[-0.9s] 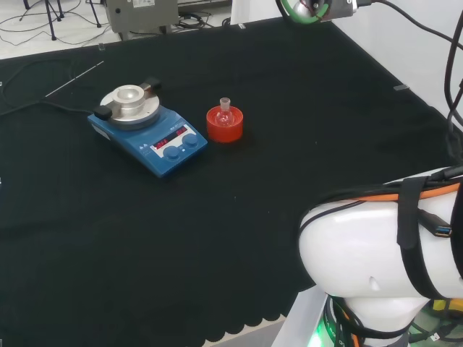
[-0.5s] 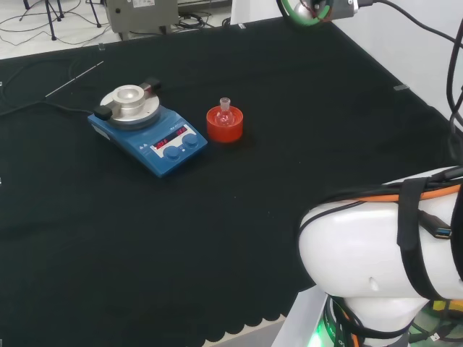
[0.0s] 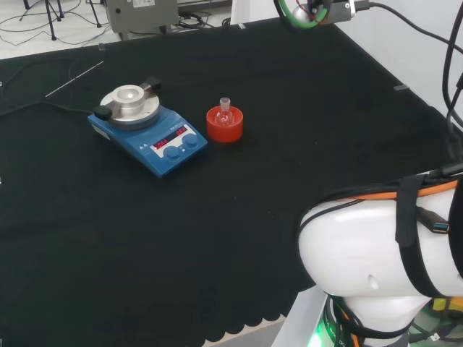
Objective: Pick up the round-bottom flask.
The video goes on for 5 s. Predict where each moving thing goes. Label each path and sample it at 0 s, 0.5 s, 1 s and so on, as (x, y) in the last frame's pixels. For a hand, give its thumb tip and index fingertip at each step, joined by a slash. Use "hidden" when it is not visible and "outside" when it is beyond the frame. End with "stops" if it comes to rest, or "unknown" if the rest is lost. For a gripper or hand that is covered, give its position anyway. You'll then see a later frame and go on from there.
white five-fingered robot hand: outside outside (229, 19)/(244, 3) (226, 34)/(239, 17) (223, 50)/(235, 30) (221, 73)/(233, 52) (220, 88)/(230, 68) (219, 95)/(229, 76) (220, 101)/(228, 83) (220, 106)/(227, 90) (219, 107)/(227, 90)

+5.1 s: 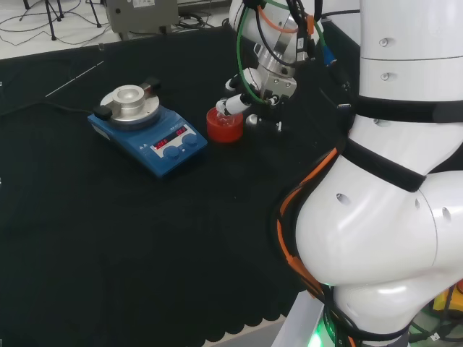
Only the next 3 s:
white five-fingered robot hand: (219, 107)/(226, 90) (219, 108)/(226, 93) (220, 110)/(225, 96) (219, 111)/(224, 98) (217, 111)/(222, 101) (216, 112)/(221, 103) (217, 106)/(222, 97)

